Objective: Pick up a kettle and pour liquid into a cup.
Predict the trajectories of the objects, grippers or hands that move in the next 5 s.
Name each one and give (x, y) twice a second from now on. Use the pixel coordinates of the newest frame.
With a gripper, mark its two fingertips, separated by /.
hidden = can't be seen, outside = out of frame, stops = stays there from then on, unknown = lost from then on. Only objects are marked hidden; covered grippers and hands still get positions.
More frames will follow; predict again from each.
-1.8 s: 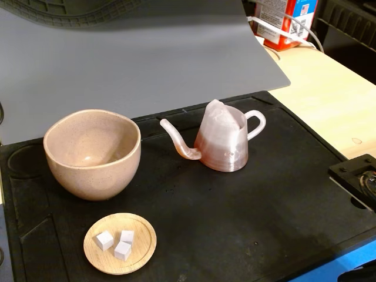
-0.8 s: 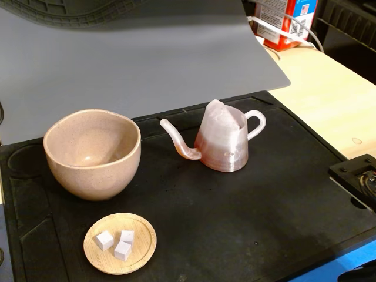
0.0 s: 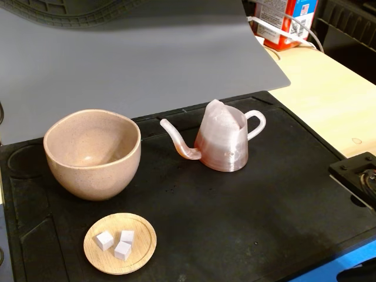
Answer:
gripper: (347, 279)/(347, 279) (289, 181)/(289, 181) (274, 108)/(274, 108) (249, 111)/(250, 111) (272, 116)/(273, 116) (248, 119)/(262, 111) (253, 108)/(267, 101) (247, 115)/(261, 107) (248, 105)/(263, 97) (255, 106)/(269, 98) (257, 106)/(259, 105)

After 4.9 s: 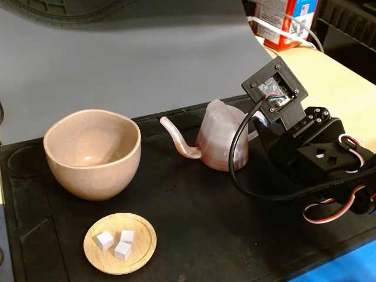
translucent pink kettle: (220, 137) (222, 136) (212, 123) (203, 110) (195, 99) (196, 96) (198, 93) (198, 84) (204, 69) (234, 100) (232, 120)
gripper: (257, 106)/(259, 105) (258, 101)/(260, 100) (249, 71)/(251, 69) (233, 56)/(235, 55) (224, 44)/(225, 42) (224, 34)/(226, 32) (224, 34)/(226, 32) (224, 34)/(226, 32) (245, 29)/(248, 28) (274, 66)/(276, 65) (271, 83)/(273, 82)

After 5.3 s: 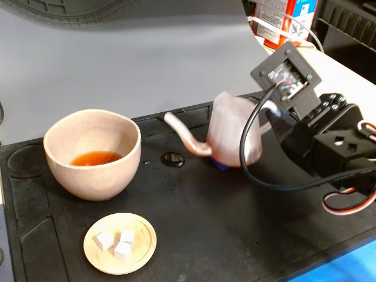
translucent pink kettle: (231, 132) (228, 136) (221, 138) stops
gripper: (266, 97)/(268, 96) (261, 104)/(263, 103) (253, 109)/(254, 108) (253, 107)/(255, 105) (249, 105)/(266, 94) (250, 110)/(272, 95) (257, 121)/(279, 107) (281, 93)/(296, 85) outside (345, 42)/(346, 42) (316, 173)/(316, 173)

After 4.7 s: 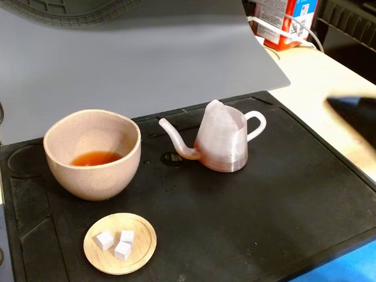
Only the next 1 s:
gripper: (328, 107)/(328, 107) (338, 253)/(338, 252) (352, 281)/(353, 280)

